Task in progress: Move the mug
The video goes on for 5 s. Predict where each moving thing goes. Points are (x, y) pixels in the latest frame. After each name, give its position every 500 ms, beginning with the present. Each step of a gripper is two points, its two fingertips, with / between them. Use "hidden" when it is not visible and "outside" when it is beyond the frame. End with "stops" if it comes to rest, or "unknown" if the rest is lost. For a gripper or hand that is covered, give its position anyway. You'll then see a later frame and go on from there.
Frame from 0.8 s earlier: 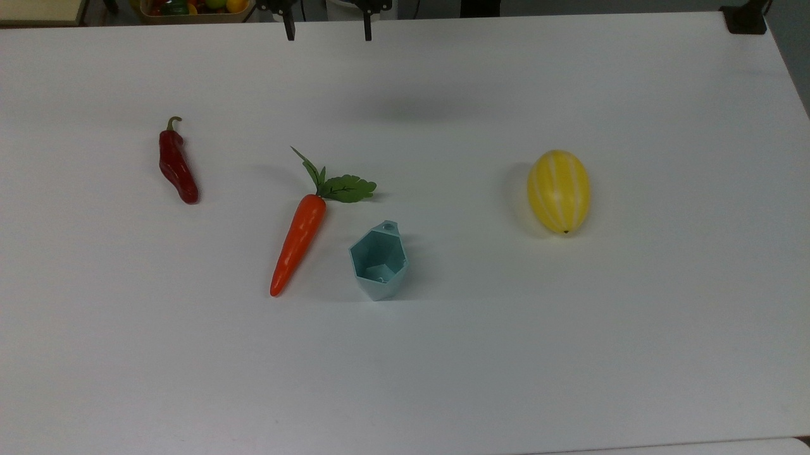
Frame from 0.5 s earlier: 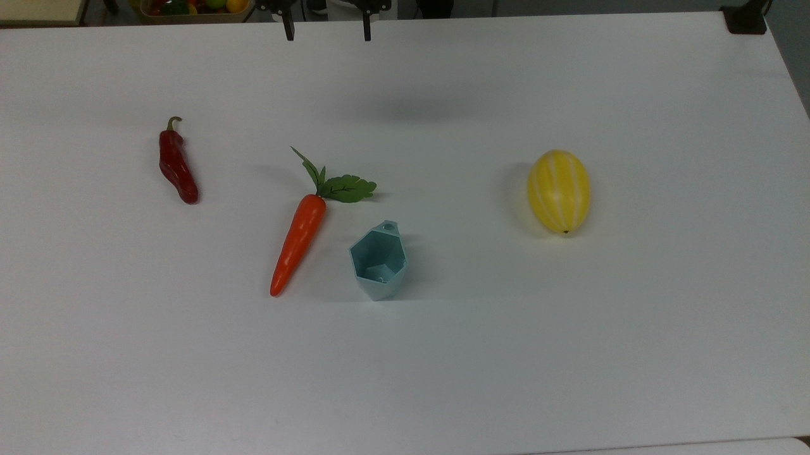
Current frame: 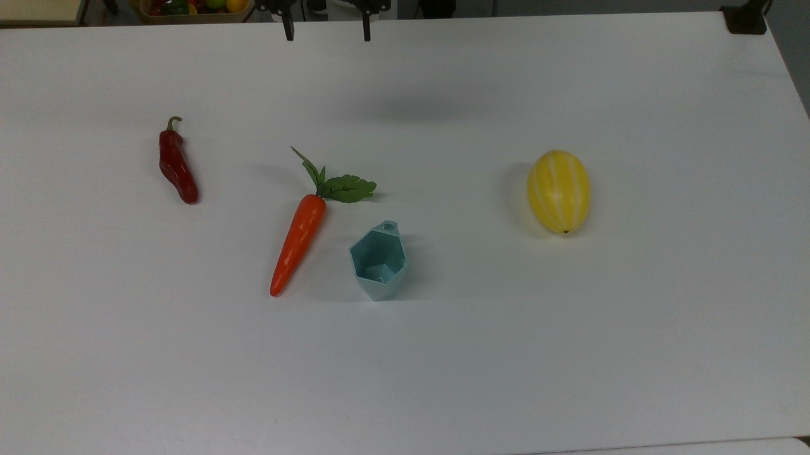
gripper: (293, 38)/(362, 38) (293, 40)/(362, 39) (293, 70)/(363, 70) (300, 121)/(368, 122) (327, 163)/(391, 169) (347, 197)/(406, 204) (358, 222)/(410, 227) (363, 230)/(405, 234) (373, 235)/(394, 237) (375, 244)/(393, 246) (375, 245)/(391, 247)

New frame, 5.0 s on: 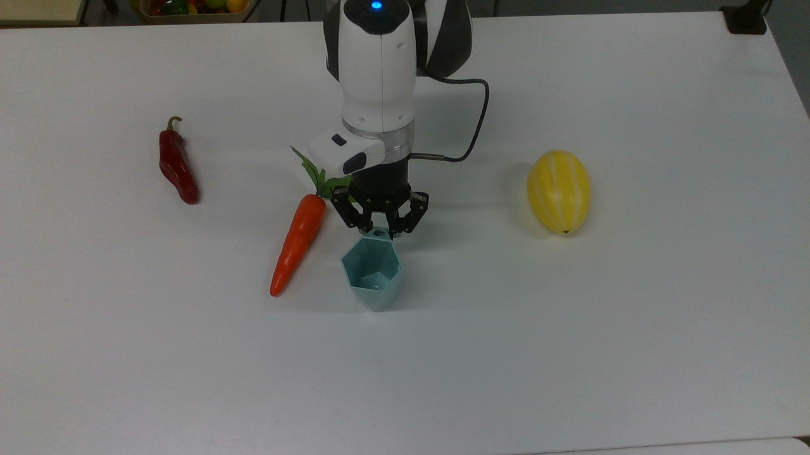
teal hexagonal mug: (372, 270) (345, 196) (321, 117) (309, 57) (316, 61) (328, 83) (334, 91) stops
gripper: (375, 245)/(391, 247) (356, 192)/(373, 193) (320, 92)/(339, 93) (293, 26)/(311, 23) (303, 41)/(318, 37) (315, 68)/(328, 63) (321, 74)/(334, 70) (316, 73)/(343, 64) (310, 57)/(359, 42) (298, 5)/outside outside

